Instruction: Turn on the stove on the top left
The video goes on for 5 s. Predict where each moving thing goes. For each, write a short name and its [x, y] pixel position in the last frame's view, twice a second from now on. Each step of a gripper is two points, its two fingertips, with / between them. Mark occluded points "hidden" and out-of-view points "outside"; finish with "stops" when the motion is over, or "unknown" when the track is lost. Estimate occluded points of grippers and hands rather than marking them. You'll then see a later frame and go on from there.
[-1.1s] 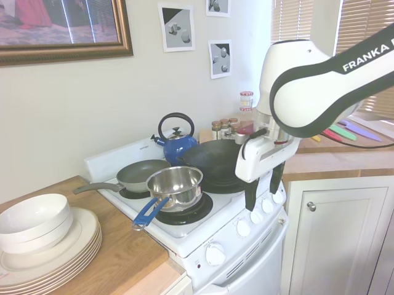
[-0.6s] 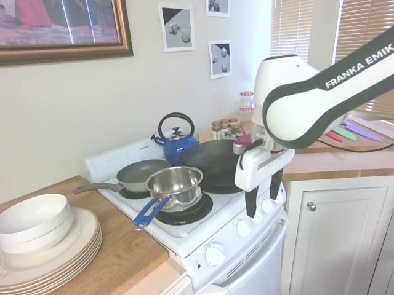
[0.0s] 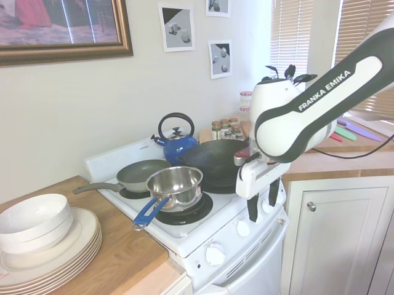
gripper: [271, 205]/[255, 218] [268, 209]/[259, 217] [266, 208]/[264, 209] [265, 209]/[265, 209] [261, 209]/[261, 209] [259, 210]/[259, 210] [258, 210]/[258, 210] [257, 212]/[257, 212] [254, 215]/[254, 215] [255, 218]/[255, 218] [258, 219]/[258, 219]

